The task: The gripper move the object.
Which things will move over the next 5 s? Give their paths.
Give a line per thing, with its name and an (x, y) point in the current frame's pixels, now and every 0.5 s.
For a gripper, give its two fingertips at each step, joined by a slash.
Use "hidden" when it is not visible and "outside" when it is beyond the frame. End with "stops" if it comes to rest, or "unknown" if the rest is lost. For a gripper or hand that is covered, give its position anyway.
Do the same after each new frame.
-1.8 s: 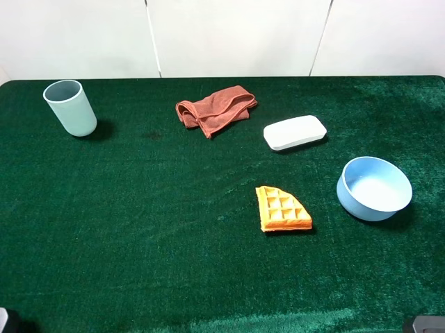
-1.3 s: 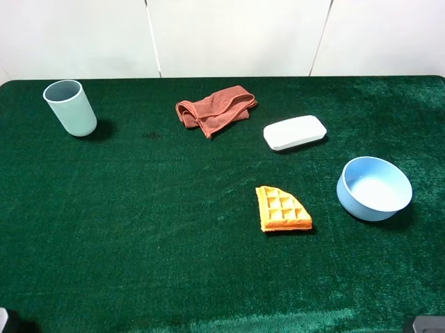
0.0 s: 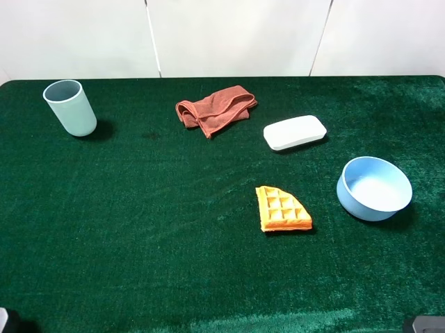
black robot gripper: outside (400, 96)/(416, 68) (370, 107)/(381, 80) (340, 118)/(345, 93) (317, 130)/(319, 104) (303, 143)/(302, 115) (296, 151)/(294, 123) (297, 153)/(295, 128) (297, 154)/(296, 131) (297, 153)/(296, 130) (293, 144)/(293, 121)

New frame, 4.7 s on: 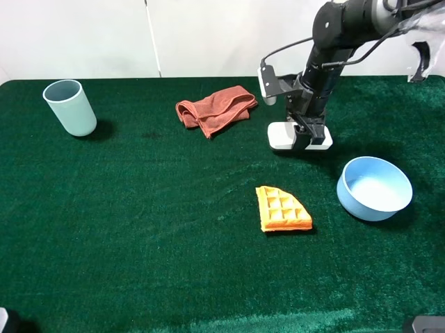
white rounded rectangular case: (300, 136) (276, 132) (230, 140) (189, 169) (180, 183) (176, 195) (174, 199) stops
black robot gripper: (298, 151)/(296, 128) (274, 148)/(273, 125) (230, 157)/(229, 133) (188, 189)/(185, 162) (180, 203)/(175, 176) (176, 215)/(170, 187) (170, 218)/(164, 191) (163, 216)/(157, 191) (169, 217)/(163, 190) (157, 195)/(154, 166) (147, 162)/(146, 130)

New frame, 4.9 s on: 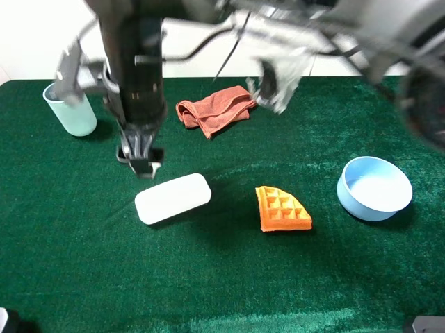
black robot gripper: (145, 176)/(144, 144) (154, 119)/(151, 86) (188, 89)/(188, 52) (291, 154)/(304, 96) (356, 252)/(364, 161) (383, 306)/(395, 211) (390, 309)/(404, 213) outside outside outside outside

